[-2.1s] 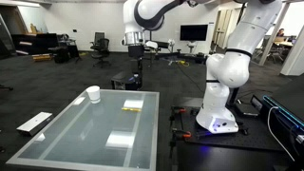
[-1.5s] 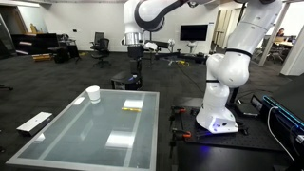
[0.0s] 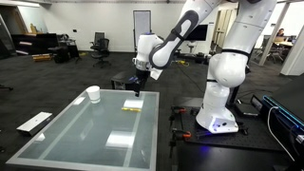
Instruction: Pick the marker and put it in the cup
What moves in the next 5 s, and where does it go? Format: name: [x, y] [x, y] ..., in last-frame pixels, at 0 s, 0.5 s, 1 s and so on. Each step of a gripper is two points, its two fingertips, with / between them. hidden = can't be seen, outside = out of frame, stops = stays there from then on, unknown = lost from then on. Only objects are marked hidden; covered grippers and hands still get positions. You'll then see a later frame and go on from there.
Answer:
yellow marker: [131, 109] [131, 109] [131, 109] [131, 109] [131, 109] [131, 109] [131, 109] [131, 109] [131, 109] [129, 109] [122, 103]
gripper: [142, 89]/[137, 96] [140, 94]/[135, 101] [138, 96]/[133, 104] [137, 97]/[133, 104] [134, 98]/[130, 106] [133, 101]/[128, 109] [132, 103]/[128, 111] [131, 106]/[128, 111] [129, 108]/[128, 110] [128, 108]/[127, 109] [121, 102]/[120, 104]

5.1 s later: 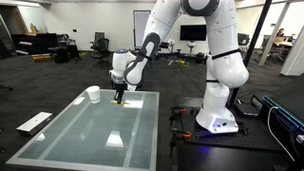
yellow marker: [121, 103] [117, 96] [112, 90] [110, 86] [108, 84] [107, 82] hidden hidden hidden hidden hidden
gripper: [120, 101]/[119, 103] [113, 95]/[112, 97] [109, 87]/[108, 89] [108, 87]/[107, 88] [106, 84]/[105, 86] [104, 79]/[102, 81] [101, 77]/[99, 79] [100, 75]/[98, 76] [96, 74]/[94, 75] [92, 72]/[90, 73] [93, 71]/[91, 72]

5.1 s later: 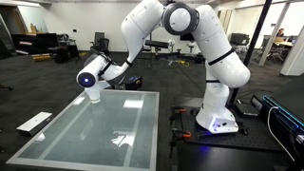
gripper: [94, 71]/[91, 72] [95, 74]/[93, 74] [94, 75]/[92, 76] [95, 76]/[93, 77] [93, 77]/[91, 78] [91, 78]/[89, 79] [90, 80]/[88, 81] [91, 82]/[89, 83] [93, 84]/[89, 86] [95, 83]/[85, 87] [94, 81]/[82, 86]

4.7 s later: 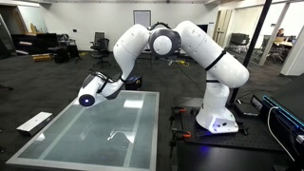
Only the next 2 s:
gripper: [95, 82]/[84, 87] [93, 79]/[81, 84] [92, 71]/[78, 75] [95, 65]/[81, 68] [98, 62]/[83, 65]

